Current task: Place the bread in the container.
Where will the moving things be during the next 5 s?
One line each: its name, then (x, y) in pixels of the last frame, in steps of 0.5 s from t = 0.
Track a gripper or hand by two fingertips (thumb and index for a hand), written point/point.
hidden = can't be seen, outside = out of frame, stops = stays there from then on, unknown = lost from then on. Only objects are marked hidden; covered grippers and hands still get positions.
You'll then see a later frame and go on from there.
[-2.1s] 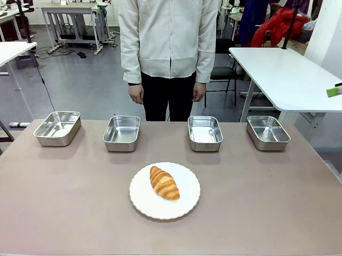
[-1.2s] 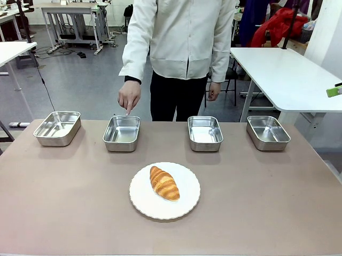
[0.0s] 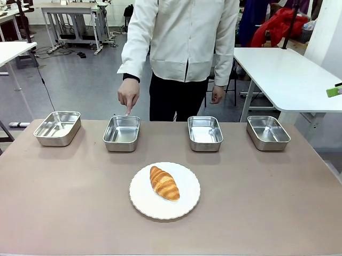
hand on the right: (213, 100)/(210, 103) (196, 100)/(194, 103) stops
robot's left gripper: outside outside (28, 75)/(19, 73) (98, 112)/(76, 112) (106, 119)/(83, 120) (124, 125)/(97, 127) (161, 149)/(132, 154) (162, 149)/(133, 154) (170, 159)/(142, 167) (174, 171)/(147, 181) (176, 176)/(150, 184)

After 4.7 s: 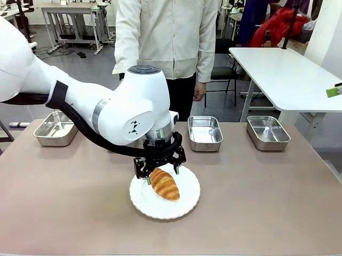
golden croissant: (165, 183) (165, 183) (165, 183) (165, 184) (167, 185) (167, 185) (166, 178) (157, 144) (122, 125) (113, 126) (113, 128)
robot's left gripper: (176, 173)/(150, 182) (175, 177)/(149, 185) (176, 180)/(150, 188) (172, 185)/(155, 190) (174, 184)/(155, 190) (173, 185)/(157, 190) (172, 184)/(157, 189) (164, 147)/(147, 151) (132, 121)/(116, 122) (122, 130)/(108, 130) (123, 128)/(110, 128)

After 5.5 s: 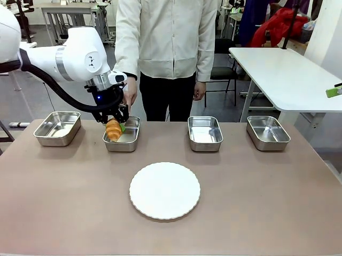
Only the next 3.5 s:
golden croissant: (114, 130) (119, 132) (124, 134) stops
hand on the left: (132, 105)/(128, 116) (132, 105)/(128, 116) (132, 105)/(128, 116) (132, 105)/(128, 116) (132, 105)/(128, 116) (132, 105)/(128, 116) (135, 102)/(130, 106) (140, 96)/(138, 98)
robot's left gripper: (123, 131)/(110, 131) (128, 130)/(114, 129) (132, 130)/(113, 129) (131, 125)/(112, 124) (131, 126)/(112, 125) (128, 124)/(108, 122) (116, 127)/(93, 123) (104, 147)/(79, 144)

